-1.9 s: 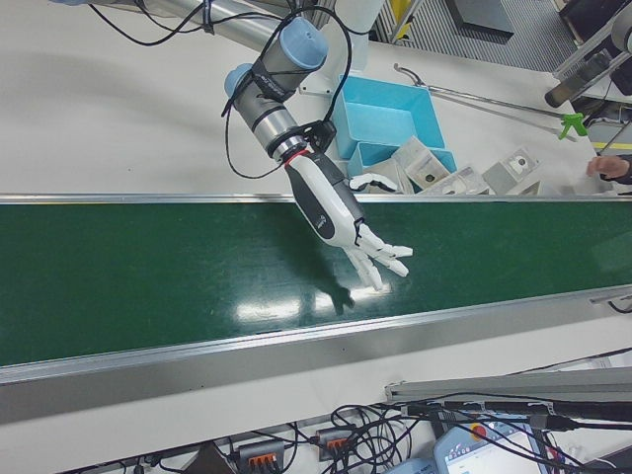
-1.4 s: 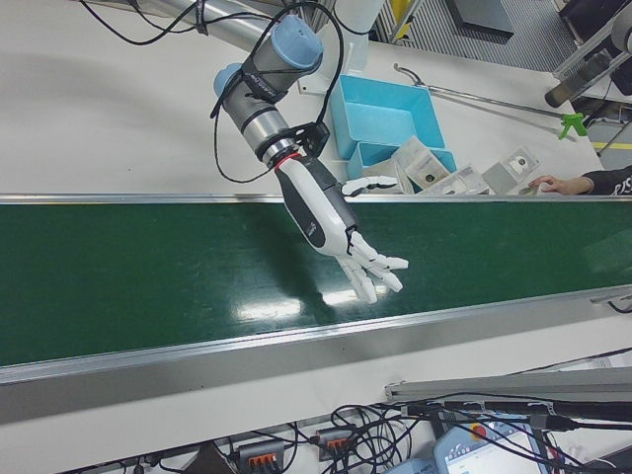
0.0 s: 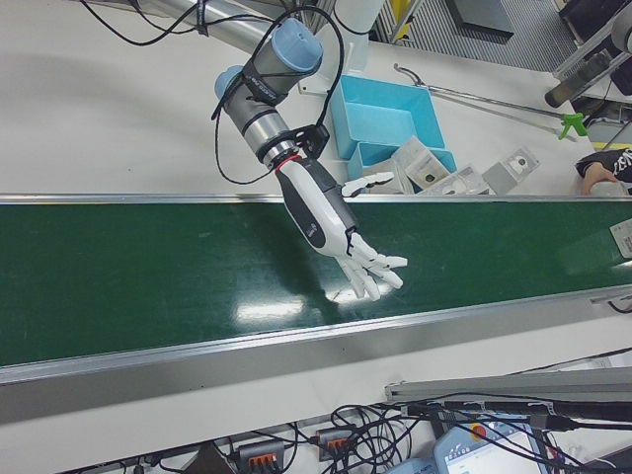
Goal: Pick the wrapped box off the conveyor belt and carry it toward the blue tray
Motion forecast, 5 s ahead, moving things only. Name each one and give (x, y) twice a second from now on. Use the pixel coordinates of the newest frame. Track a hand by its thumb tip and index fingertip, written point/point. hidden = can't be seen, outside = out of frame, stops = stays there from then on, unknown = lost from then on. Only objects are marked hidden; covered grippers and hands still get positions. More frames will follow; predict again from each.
wrapped white box: (630, 228) (630, 229) (630, 229) (630, 230) (627, 230) (617, 230) (606, 231) (595, 232) (585, 232) (573, 233) (562, 233)
white robot hand: (393, 176)/(407, 262) (394, 177)/(408, 261) (394, 176)/(408, 260) (394, 175)/(409, 259) (395, 175)/(409, 257) (396, 178)/(411, 255) (395, 181)/(408, 258) (390, 184)/(401, 262) (384, 187)/(394, 266) (380, 190)/(389, 270) (376, 192)/(384, 273)
human hand: (589, 200)/(582, 198) (598, 197)/(590, 194) (598, 188)/(592, 176) (598, 179)/(595, 159) (598, 172)/(597, 145) stops

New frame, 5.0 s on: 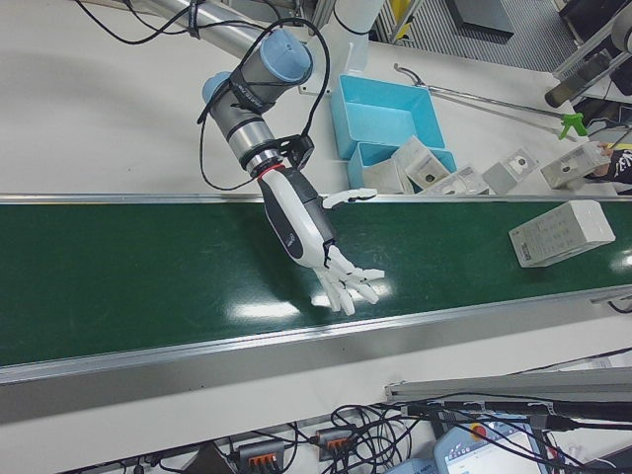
wrapped white box: (561, 233) (550, 233) (538, 234) (526, 235) (513, 235) (499, 236) (485, 237) (470, 237) (456, 238) (439, 239) (422, 239)

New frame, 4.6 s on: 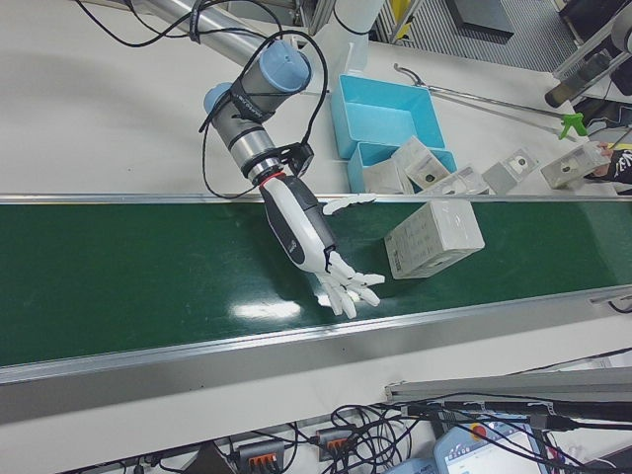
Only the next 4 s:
wrapped white box: (434, 239) (417, 239) (400, 240) (385, 239) (376, 236) (406, 209) (456, 169) (485, 143) (495, 134)
white robot hand: (375, 198)/(384, 278) (375, 198)/(383, 280) (375, 199)/(382, 281) (372, 200)/(380, 279) (363, 204)/(377, 271) (387, 184)/(409, 239) (428, 151)/(460, 195) (457, 130)/(491, 167) (469, 122)/(502, 157)

